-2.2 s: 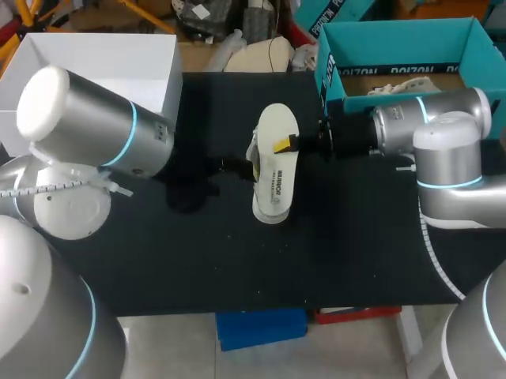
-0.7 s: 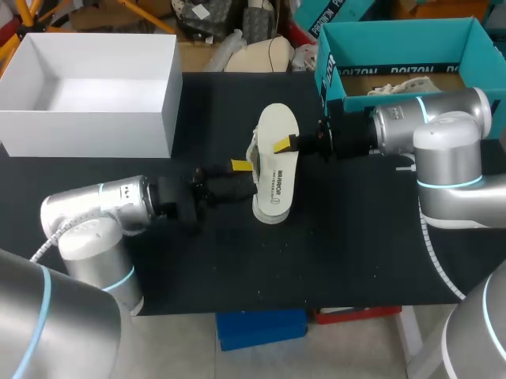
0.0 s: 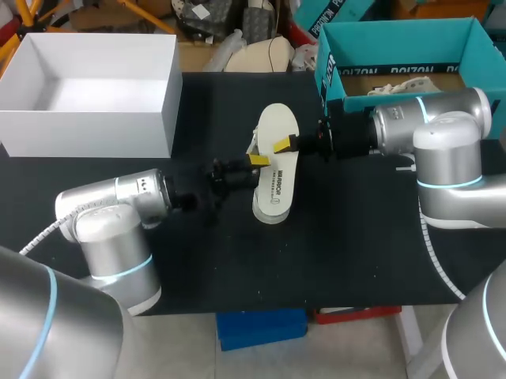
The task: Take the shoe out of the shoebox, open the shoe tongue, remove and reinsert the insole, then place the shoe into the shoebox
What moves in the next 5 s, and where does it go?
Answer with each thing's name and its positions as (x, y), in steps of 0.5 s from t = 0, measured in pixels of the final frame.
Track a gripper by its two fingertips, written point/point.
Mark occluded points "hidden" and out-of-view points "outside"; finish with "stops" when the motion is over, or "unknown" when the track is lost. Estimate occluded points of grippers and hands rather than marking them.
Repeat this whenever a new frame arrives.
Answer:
white insole: (277, 159) (277, 159) (277, 162) (266, 180) (261, 188) (255, 198) (255, 202) (260, 197) (265, 193) stops
robot's left gripper: (269, 163)/(270, 175) (279, 160)/(279, 167) (281, 166)/(281, 167) (268, 182)/(268, 184) (263, 191)/(262, 192) (256, 203)/(255, 205) (257, 212)/(255, 214) (262, 208)/(260, 210) (268, 200)/(266, 201) (272, 185)/(270, 187) (282, 179)/(261, 198)
robot's right gripper: (272, 150)/(273, 151) (272, 150)/(273, 151) (275, 145)/(278, 153) (292, 132)/(306, 153) (303, 136)/(321, 157) (313, 140)/(334, 157) (327, 149)/(350, 166) stops

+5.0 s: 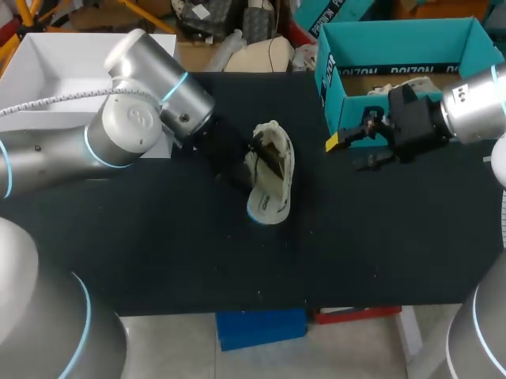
white insole: (268, 190) (270, 187) (270, 181) (272, 173) stops
robot's left gripper: (282, 179)/(261, 198) (274, 194)/(260, 205) (260, 207)/(259, 208) (263, 188)/(262, 189) (269, 190)/(268, 191) (270, 193)/(268, 194) (277, 196)/(269, 199) (297, 163)/(265, 181) (275, 185)/(265, 188) (264, 198)/(264, 198) (282, 184)/(282, 184)

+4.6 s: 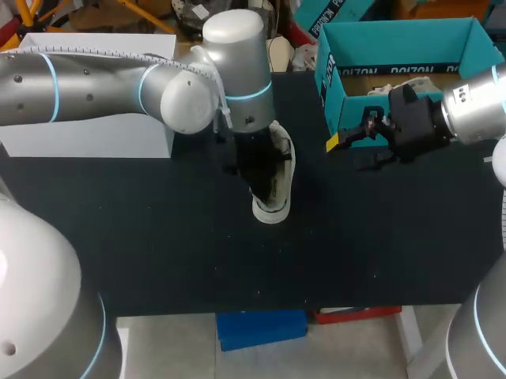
robot's left gripper: (265, 201)/(265, 201) (283, 171)/(283, 171) (269, 113)/(269, 113) (267, 129)/(267, 129) (267, 149)/(267, 149) (266, 159)/(266, 160) (249, 140)/(232, 161) (230, 140)/(211, 172) (229, 141)/(210, 174) (229, 141)/(211, 174) (231, 136)/(214, 169)

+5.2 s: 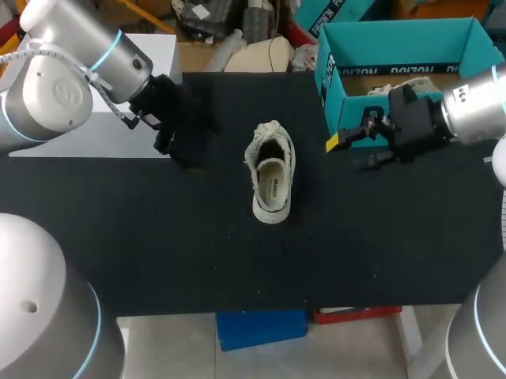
white insole: (273, 175) (273, 175) (273, 175) (273, 175) (273, 175) (273, 175) (273, 175) (273, 175) (271, 175) (267, 174) (281, 163)
black and white canvas sneaker: (271, 171) (271, 171) (271, 171) (271, 171) (271, 171) (271, 171) (271, 171) (271, 171) (270, 171) (268, 170) (281, 159)
robot's left gripper: (221, 135)/(207, 168) (196, 141)/(184, 175) stops
robot's right gripper: (327, 149)/(350, 166) (327, 149)/(350, 166) (319, 149)/(346, 161) (303, 138)/(335, 148) (286, 141)/(322, 151) (272, 145)/(296, 149) (284, 151)/(300, 153) (283, 164)/(297, 165) (281, 175)/(292, 177) (285, 178)/(286, 178) (297, 160)/(299, 160)

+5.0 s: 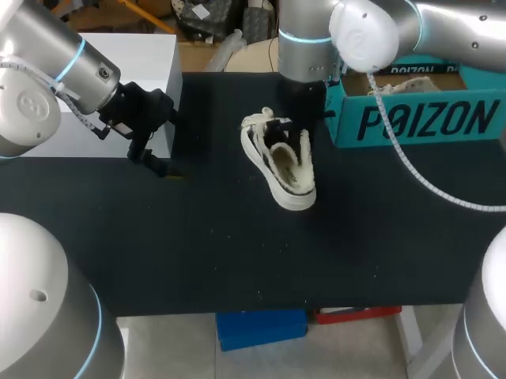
white insole: (281, 163) (335, 100) hidden hidden hidden hidden hidden hidden hidden hidden hidden
black and white canvas sneaker: (281, 159) (329, 99) (334, 85) (342, 73) (380, 49) (411, 32) (410, 46) (407, 62) (401, 73) stops
robot's right gripper: (297, 160)/(299, 160) (342, 96)/(343, 95) (341, 83)/(341, 83) (346, 65)/(346, 64) (395, 24)/(395, 23) (416, 23)/(416, 22) (413, 39)/(413, 38) (408, 57)/(407, 56) (401, 69)/(401, 68) (406, 72)/(405, 63) (411, 52)/(413, 45)

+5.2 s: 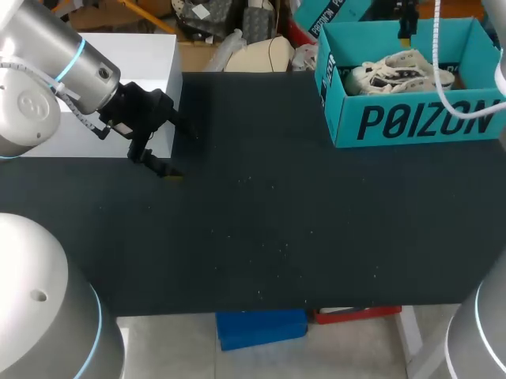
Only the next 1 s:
robot's right gripper: (406, 46)/(411, 36) (376, 43)/(392, 32) (334, 84)/(365, 67)

